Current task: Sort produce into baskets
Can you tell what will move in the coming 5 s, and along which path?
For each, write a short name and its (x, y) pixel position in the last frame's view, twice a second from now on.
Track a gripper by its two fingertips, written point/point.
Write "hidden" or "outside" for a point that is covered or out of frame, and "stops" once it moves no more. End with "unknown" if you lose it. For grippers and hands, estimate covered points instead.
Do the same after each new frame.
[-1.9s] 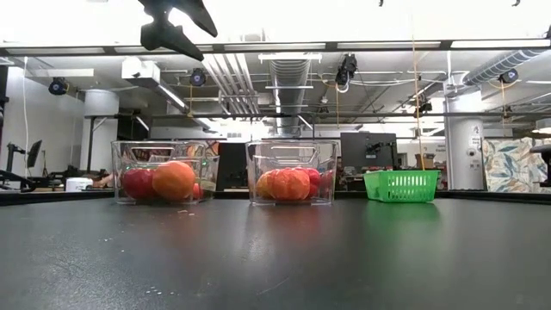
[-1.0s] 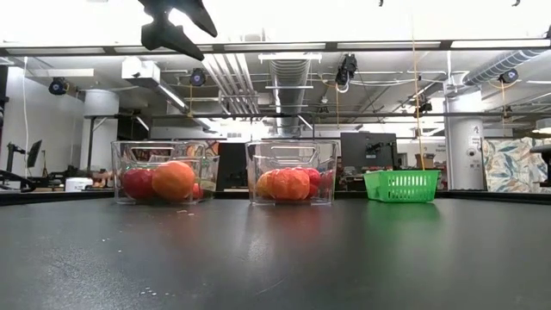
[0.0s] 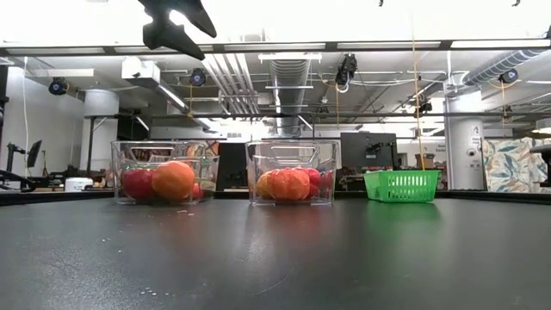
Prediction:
white garlic bulb: hidden hidden (438, 51) (378, 119) (384, 152) (383, 172) (382, 180) stops
left gripper: (203, 59)/(215, 36) (204, 59)/(216, 35) (207, 55)/(220, 29) (209, 53)/(225, 26) (208, 53)/(225, 27) (208, 53)/(225, 27) (208, 53)/(226, 25) outside outside (150, 0)/(127, 0) (152, 27)/(130, 12)
right gripper: outside outside (438, 52)/(429, 66) (364, 121)/(385, 122) (374, 156)/(392, 156) (361, 147)/(380, 152) (329, 97)/(341, 111) (318, 36)/(322, 53) (341, 1)/(330, 23) (391, 6)/(376, 30) (421, 3)/(403, 26)

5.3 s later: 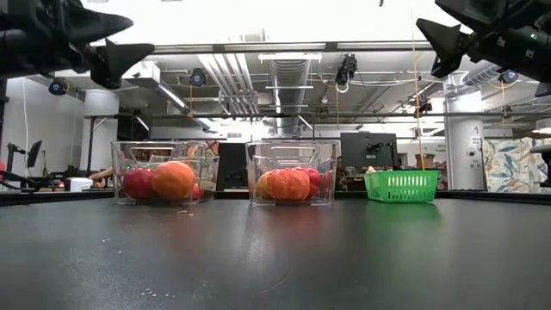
left gripper: (154, 47)/(133, 22) (157, 58)/(136, 36) (159, 68)/(139, 51) (150, 52)/(129, 33) (141, 36)/(118, 15) (135, 24)/(112, 0) (140, 30)/(117, 5) (145, 36)/(122, 11) (149, 43)/(126, 19) (147, 43)/(125, 20) (140, 35)/(118, 8)
right gripper: (436, 1)/(417, 22) (434, 3)/(415, 25) (433, 5)/(414, 28) (435, 8)/(415, 31) (437, 11)/(415, 34) (439, 14)/(416, 36) (437, 30)/(418, 50) (434, 53)/(421, 68) (432, 71)/(423, 83) stops

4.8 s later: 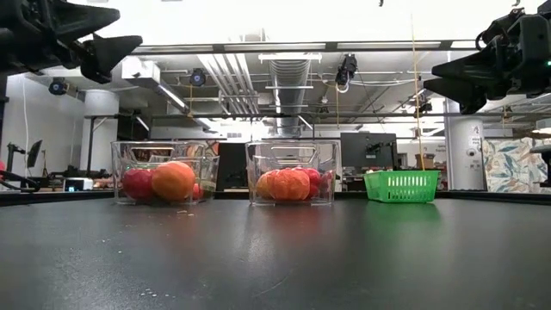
left gripper: (142, 39)/(120, 13) (137, 29)/(114, 2) (141, 49)/(119, 26) (142, 54)/(121, 33) (143, 57)/(121, 37) (144, 60)/(122, 41) (145, 63)/(123, 44) (146, 65)/(124, 47) stops

